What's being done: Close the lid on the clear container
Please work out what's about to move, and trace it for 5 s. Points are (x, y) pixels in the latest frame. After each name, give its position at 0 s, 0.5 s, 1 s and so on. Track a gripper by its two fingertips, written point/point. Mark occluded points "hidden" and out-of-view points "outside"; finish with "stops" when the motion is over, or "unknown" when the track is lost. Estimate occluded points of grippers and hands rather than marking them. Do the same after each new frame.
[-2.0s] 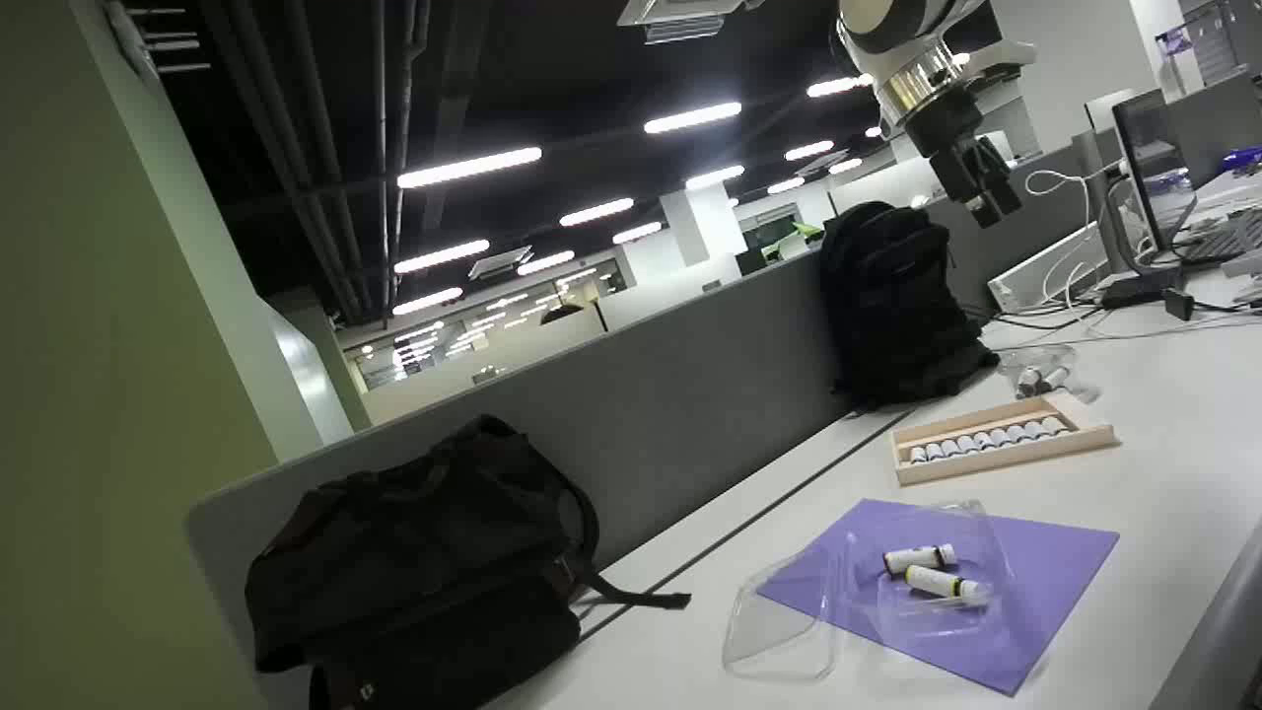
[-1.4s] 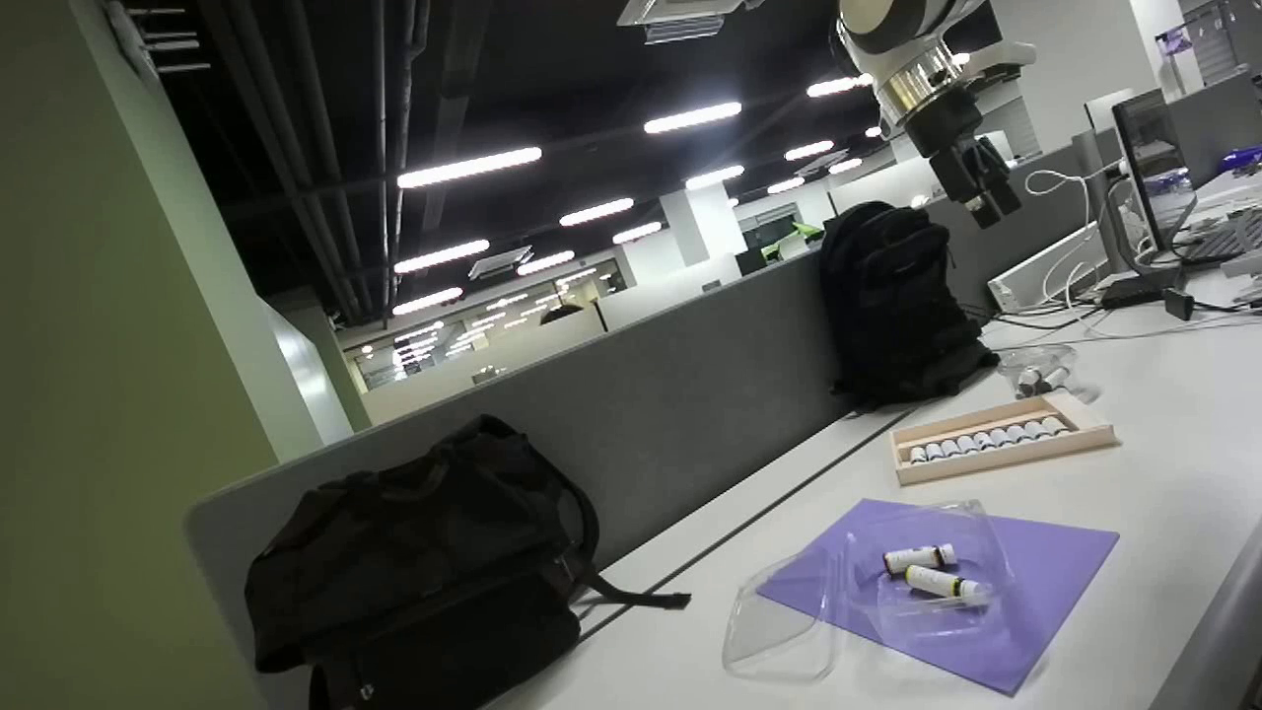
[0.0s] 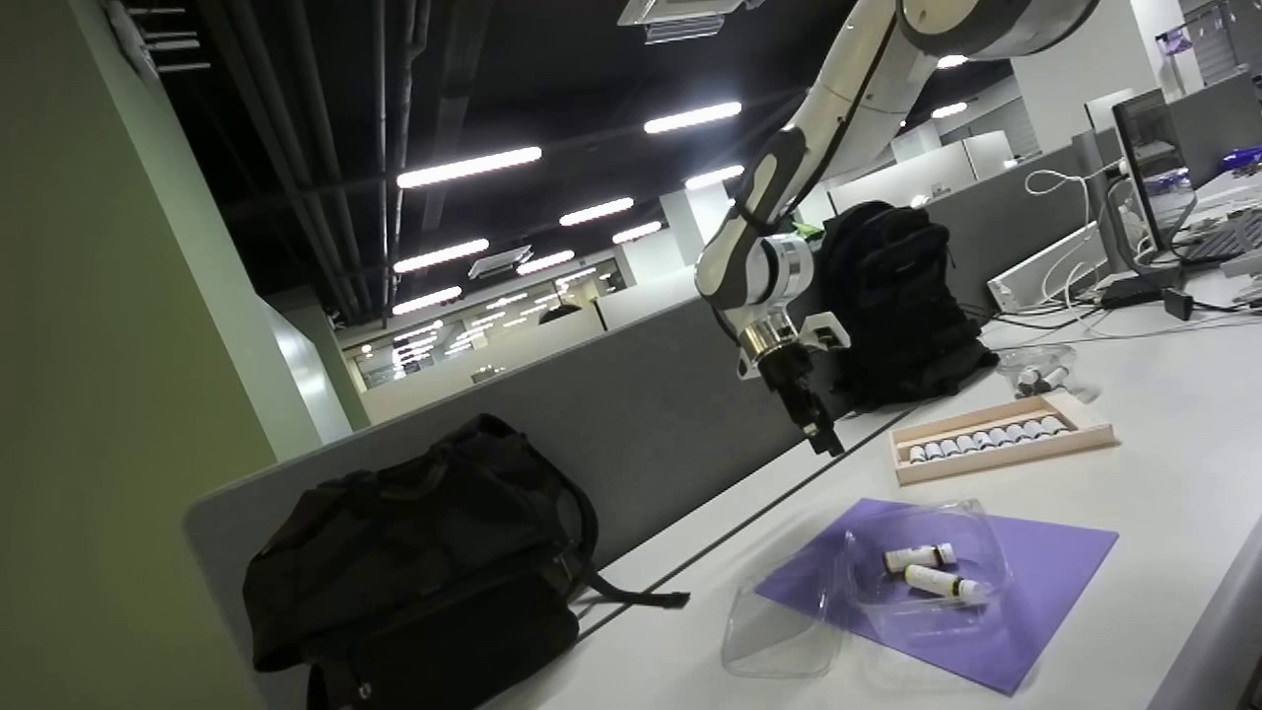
gripper: (838, 456)/(826, 454) (830, 482)/(817, 479) (822, 486)/(811, 485) (799, 510)/(791, 504) (784, 542)/(774, 523) (790, 561)/(777, 536) (791, 570)/(771, 540) (785, 564)/(762, 526) (779, 537)/(759, 485) (783, 524)/(764, 467) (786, 517)/(767, 460)

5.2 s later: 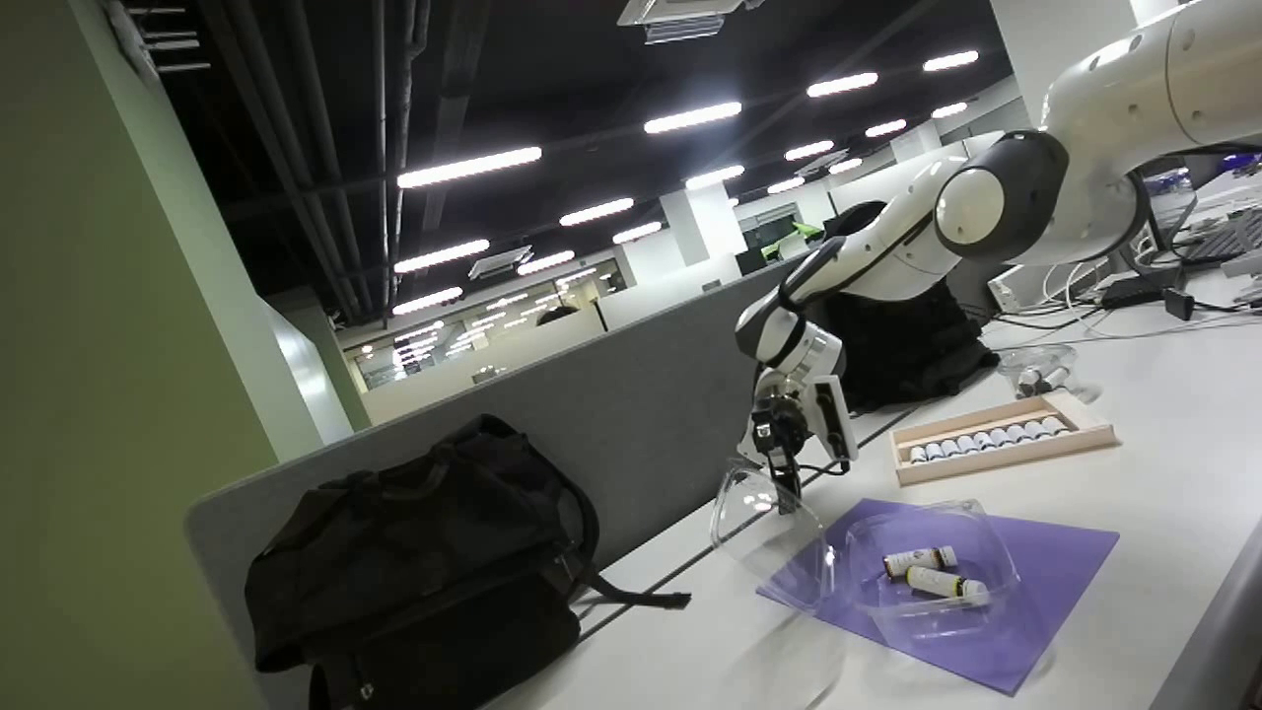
clear plastic hinged container: (877, 558) (886, 559) (894, 560) (902, 561) (910, 564) (919, 567) (927, 568) (936, 568) (949, 583) (958, 594) (958, 594)
gripper: (787, 513)/(768, 455) (790, 498)/(772, 440) (805, 494)/(787, 434) (845, 495)/(825, 434) (872, 489)/(859, 429) (877, 485)/(879, 430) (890, 467)/(902, 408) (905, 456)/(917, 391) (951, 490)/(955, 414) (958, 503)/(957, 429) (898, 444)/(897, 387)

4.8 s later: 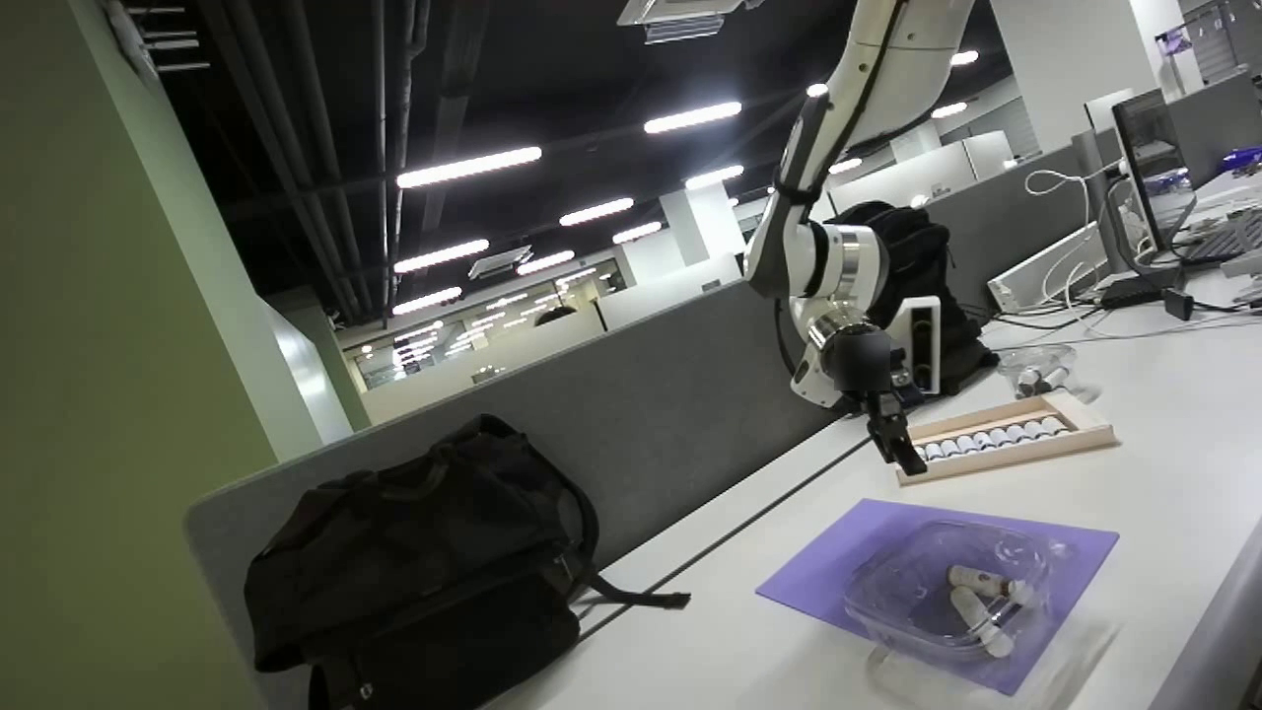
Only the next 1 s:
gripper: (918, 471)/(918, 408) (885, 405)/(887, 361) (883, 385)/(892, 363)

